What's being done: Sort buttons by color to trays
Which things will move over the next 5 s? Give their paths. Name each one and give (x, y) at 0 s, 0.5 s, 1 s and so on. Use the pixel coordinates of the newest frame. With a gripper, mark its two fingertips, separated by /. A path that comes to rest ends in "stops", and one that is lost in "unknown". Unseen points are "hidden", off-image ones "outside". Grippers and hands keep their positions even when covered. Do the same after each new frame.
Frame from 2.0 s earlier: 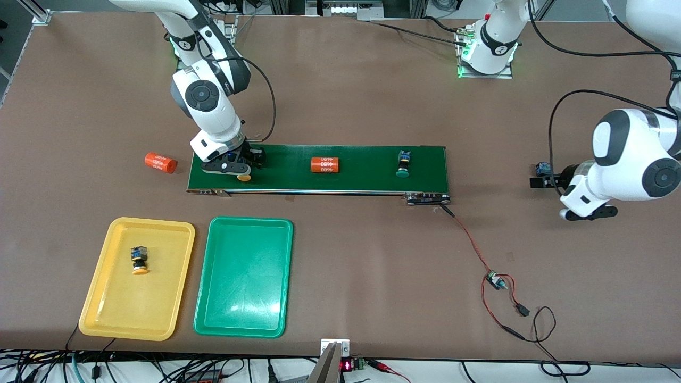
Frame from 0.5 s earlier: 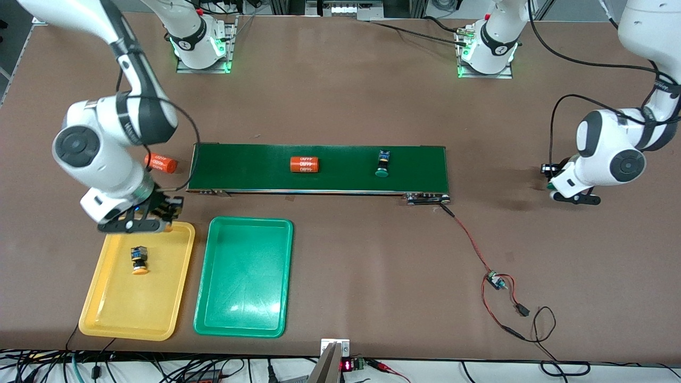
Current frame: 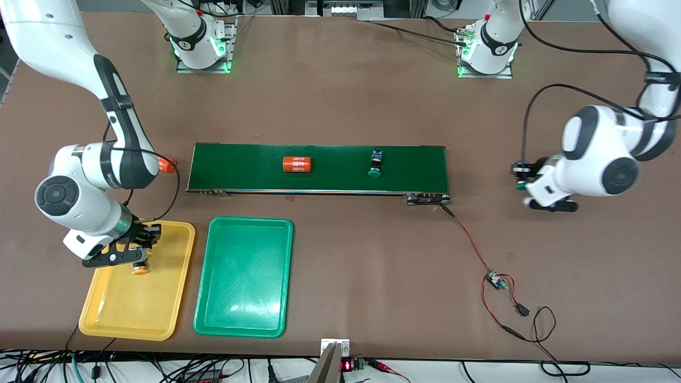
yellow push button: (151, 238) (162, 255) (161, 259) stops
green push button: (376, 163) (369, 163) (362, 163) (355, 163) (348, 163) (341, 163) (335, 163) (328, 163) (322, 163) (316, 163) (310, 163)
green push button: (522, 177) (457, 175) (440, 171) (426, 167) (420, 167) (412, 167) (405, 167) (398, 167) (392, 167) (386, 167) (380, 167)
orange cylinder: (297, 164) (290, 164) (283, 164) (277, 164) (271, 164) (263, 164) (256, 164) (250, 164) (243, 164) (237, 163) (231, 163)
robot's left gripper: (514, 169)/(527, 170) (448, 165)/(460, 167) (421, 164)/(432, 166) (419, 160)/(441, 164) (456, 168)/(487, 172) (523, 160)/(562, 163) (555, 148)/(597, 147) (550, 145)/(591, 143) (566, 146)/(610, 144) stops
robot's right gripper: (142, 241)/(154, 240) (151, 254)/(165, 252) (141, 250)/(172, 247) (142, 221)/(175, 221) (129, 185)/(165, 187) (127, 171)/(164, 175) (130, 171)/(167, 174) (130, 171)/(167, 174) (131, 159)/(168, 162) (133, 155)/(170, 159) (165, 146)/(199, 150)

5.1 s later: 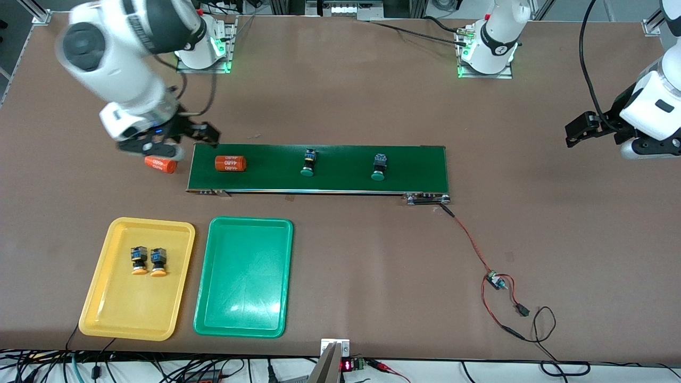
green push button: (309, 163) (303, 163) (297, 163) (290, 163) (283, 163) (277, 163) (270, 163) (264, 166) (252, 188) (246, 218) (243, 238)
green push button: (379, 167) (373, 167) (367, 167) (361, 167) (354, 167) (348, 167) (342, 167) (335, 166) (329, 166) (322, 166) (316, 166)
orange cylinder: (230, 163) (224, 163) (218, 163) (212, 163) (205, 163) (199, 162) (192, 161) (183, 162) (181, 150) (186, 146) (189, 144)
robot's right gripper: (182, 140)/(216, 145) (225, 136)/(256, 141) (235, 142)/(265, 146) (237, 148)/(268, 148) (245, 153)/(274, 153) (254, 159)/(282, 157) (257, 162)/(283, 160) (259, 171)/(269, 170) (247, 194)/(259, 193) (228, 238)/(239, 237) (237, 245)/(247, 244)

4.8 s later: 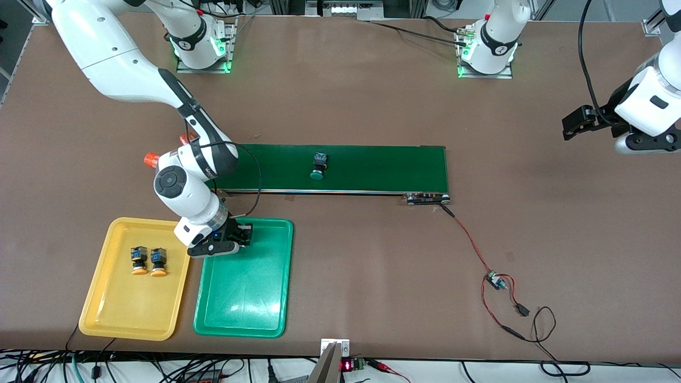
green push button: (318, 166) (312, 166) (306, 166) (299, 166) (293, 166) (286, 166) (279, 166) (272, 166) (265, 166) (260, 175) (259, 197)
robot's right gripper: (237, 244)/(247, 243) (226, 249)/(247, 247) (218, 233)/(248, 230) (217, 189)/(250, 189) (238, 155)/(268, 157) (246, 153)/(275, 156) (250, 157)/(278, 160) (250, 157)/(278, 160) (251, 160)/(279, 162) (257, 166)/(269, 166) (244, 183)/(257, 184)

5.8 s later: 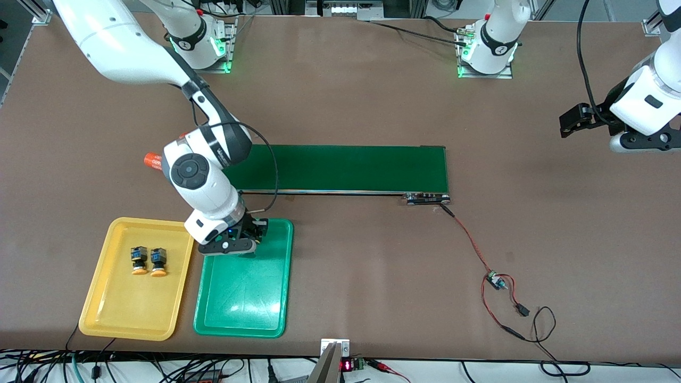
green push button: (256, 232) (265, 248) (268, 254) stops
robot's right gripper: (245, 240)/(259, 239) (258, 252)/(271, 251) (245, 253)/(274, 250) (211, 235)/(246, 233) (143, 201)/(184, 200) (84, 170)/(129, 172) (54, 136)/(99, 138) (69, 137)/(111, 138) (63, 135)/(105, 137) (61, 133)/(104, 134) (58, 132)/(100, 134)

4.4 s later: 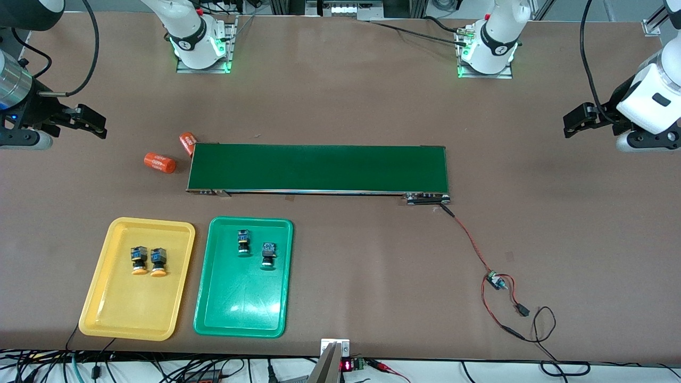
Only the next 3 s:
robot's right gripper: (60, 134)/(103, 135) (62, 132)/(105, 134) (59, 132)/(101, 134) (63, 134)/(106, 135) (67, 136)/(108, 137) (78, 140)/(117, 141) (81, 141)/(119, 141)

